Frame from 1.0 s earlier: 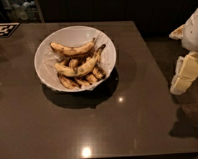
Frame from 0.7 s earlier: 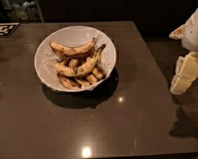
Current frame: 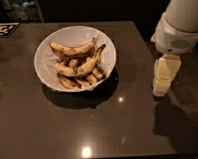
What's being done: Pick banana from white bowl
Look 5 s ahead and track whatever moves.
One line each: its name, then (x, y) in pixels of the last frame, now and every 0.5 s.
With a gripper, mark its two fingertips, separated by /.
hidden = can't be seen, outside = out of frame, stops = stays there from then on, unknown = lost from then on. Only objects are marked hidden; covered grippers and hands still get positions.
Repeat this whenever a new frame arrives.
robot gripper: (158, 94)/(152, 39) (135, 91)/(130, 38) (126, 87)/(120, 37) (113, 85)/(106, 36) (103, 85)/(97, 37) (94, 85)/(87, 38) (86, 85)/(79, 42) (83, 84)/(77, 49) (82, 80)/(78, 60) (82, 80)/(79, 64) (83, 80)/(80, 66)

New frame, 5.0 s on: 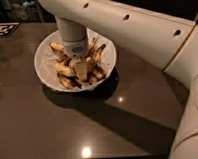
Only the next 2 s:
yellow spotted banana: (78, 69) (78, 68) (79, 66) (81, 65) (83, 64)
robot gripper: (83, 80)/(80, 66) (83, 78)/(80, 66) (84, 76)/(82, 64) (88, 76)/(86, 62) (93, 77)/(91, 62)

